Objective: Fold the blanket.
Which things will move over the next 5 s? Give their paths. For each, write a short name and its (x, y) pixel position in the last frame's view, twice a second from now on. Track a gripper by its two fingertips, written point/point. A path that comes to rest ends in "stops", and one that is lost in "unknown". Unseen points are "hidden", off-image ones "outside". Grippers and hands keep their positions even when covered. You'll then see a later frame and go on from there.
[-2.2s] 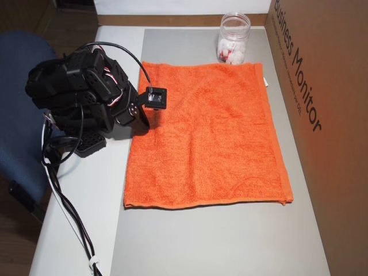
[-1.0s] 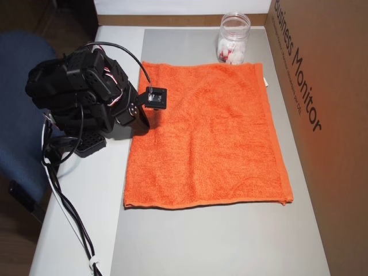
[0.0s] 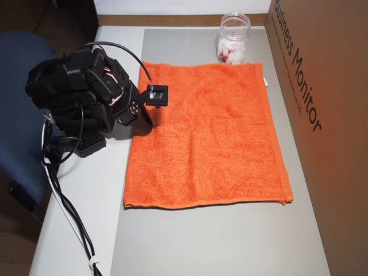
black robot gripper: (151, 130)/(148, 128) (153, 118)/(152, 115) (156, 96)/(155, 93) (156, 78)/(156, 75) (155, 66)/(154, 63) (153, 54)/(149, 51) (151, 44)/(139, 39) (152, 50)/(138, 44) (154, 60)/(139, 54) (154, 66)/(139, 60) (154, 67)/(138, 62)

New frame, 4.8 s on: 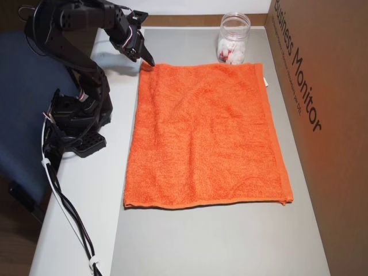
orange towel: (205, 137) (205, 137) (205, 137) (205, 137) (205, 137) (204, 137) (202, 136) (202, 136) (203, 134) (203, 131) (203, 130)
black robot gripper: (154, 66)/(139, 60) (155, 69)/(137, 64) (152, 70)/(137, 65) (152, 73)/(138, 69) (154, 71)/(143, 69) (150, 71)/(146, 69) (149, 71)/(146, 69) (153, 65)/(150, 62) (160, 55)/(158, 52) (165, 38)/(164, 35) (174, 35)/(172, 31)

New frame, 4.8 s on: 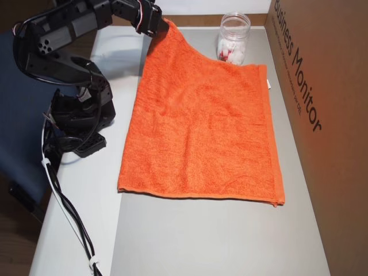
orange towel: (203, 128) (204, 131) (205, 133) (207, 132) (209, 133) (214, 142) (217, 150) (221, 156) (225, 162) (229, 167) (231, 170)
black robot gripper: (168, 28)/(167, 24) (182, 45)/(180, 41) (194, 54)/(192, 50) (204, 50)/(202, 44) (216, 50)/(214, 43) (233, 68)/(232, 60) (247, 88)/(246, 80) (259, 110)/(258, 101) (270, 137)/(268, 127) (281, 164)/(279, 153) (284, 189)/(282, 178)

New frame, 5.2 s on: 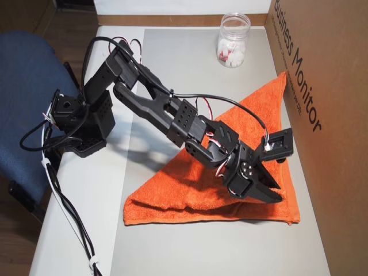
black robot gripper: (282, 200)/(281, 188) (286, 190)/(285, 181) (288, 198)/(289, 188) (286, 213)/(289, 187) (281, 222)/(286, 192) (276, 230)/(283, 199) (263, 248)/(274, 215) (236, 265)/(252, 233) (202, 259)/(223, 230) (165, 226)/(184, 205) (133, 212)/(152, 199)

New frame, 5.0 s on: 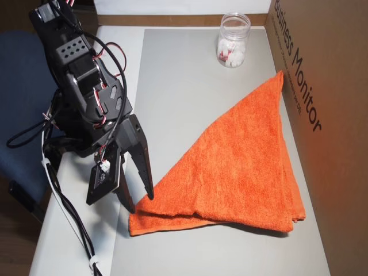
orange towel: (233, 174) (233, 174) (233, 174) (233, 174) (233, 174) (233, 174) (229, 176) (216, 186) (207, 193) (209, 195) (217, 192)
black robot gripper: (133, 212)/(152, 199) (130, 205)/(148, 199) (127, 209)/(145, 202) (132, 211)/(151, 203) (135, 213)/(152, 207) (137, 214)/(152, 211) (132, 219)/(145, 217) (119, 229)/(130, 229) (109, 237)/(118, 237) (120, 239)/(133, 241) (144, 202)/(159, 200)

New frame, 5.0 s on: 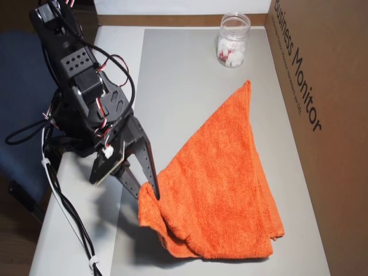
orange towel: (217, 192) (222, 180) (228, 168) (233, 156) (232, 154) (236, 148) (236, 151) stops
black robot gripper: (144, 202)/(159, 200) (176, 159)/(187, 154) (209, 117)/(215, 109) (241, 75)/(244, 63) (245, 72)/(244, 61) (249, 65)/(247, 58) (248, 72)/(245, 66) (242, 78)/(240, 72) (236, 80)/(234, 74) (234, 82)/(232, 76) (235, 86)/(231, 78)

